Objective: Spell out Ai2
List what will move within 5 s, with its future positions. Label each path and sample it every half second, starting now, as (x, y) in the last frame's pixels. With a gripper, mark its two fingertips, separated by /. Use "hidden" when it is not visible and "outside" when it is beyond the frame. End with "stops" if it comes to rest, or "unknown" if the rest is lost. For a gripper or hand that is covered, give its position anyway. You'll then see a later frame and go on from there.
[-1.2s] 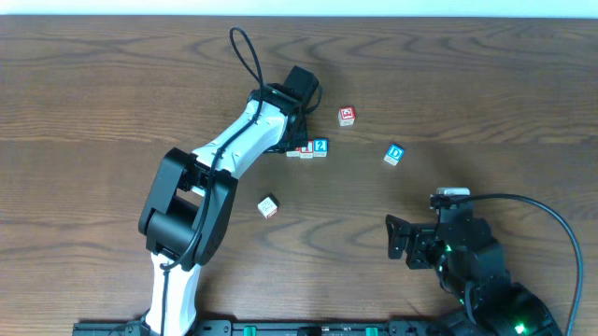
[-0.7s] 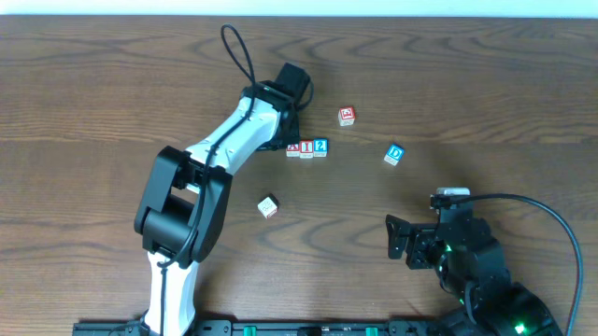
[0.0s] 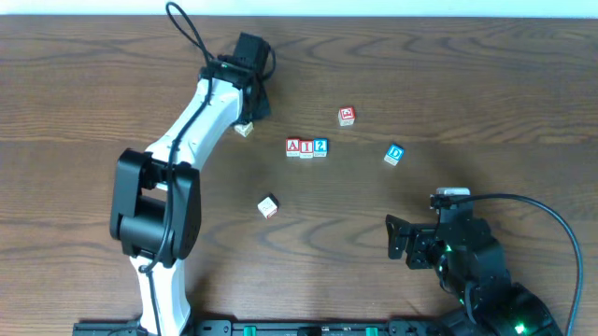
robot's left gripper: (241, 111)/(250, 108) (206, 80)/(225, 72) (156, 101)/(197, 85) (136, 119)/(189, 99) (138, 145)/(192, 128) (71, 138)/(140, 125) (35, 231)/(109, 211) (89, 251)/(149, 238) (119, 234)/(173, 226) (127, 225)/(179, 219) (134, 233)/(184, 227)

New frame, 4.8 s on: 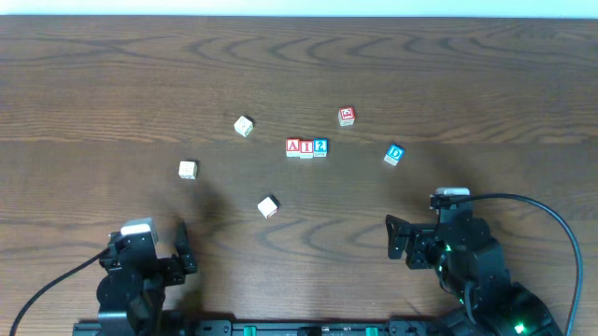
robot's left gripper: (130, 230)/(181, 224) (142, 237)/(189, 231) (149, 241)/(195, 237) stops
robot's right gripper: (388, 218)/(435, 217) (388, 218)/(435, 217) (388, 218)/(435, 217) (388, 218)/(435, 217) (388, 218)/(435, 217) (401, 214)/(451, 213) (432, 206)/(483, 215) (431, 212)/(479, 221) stops

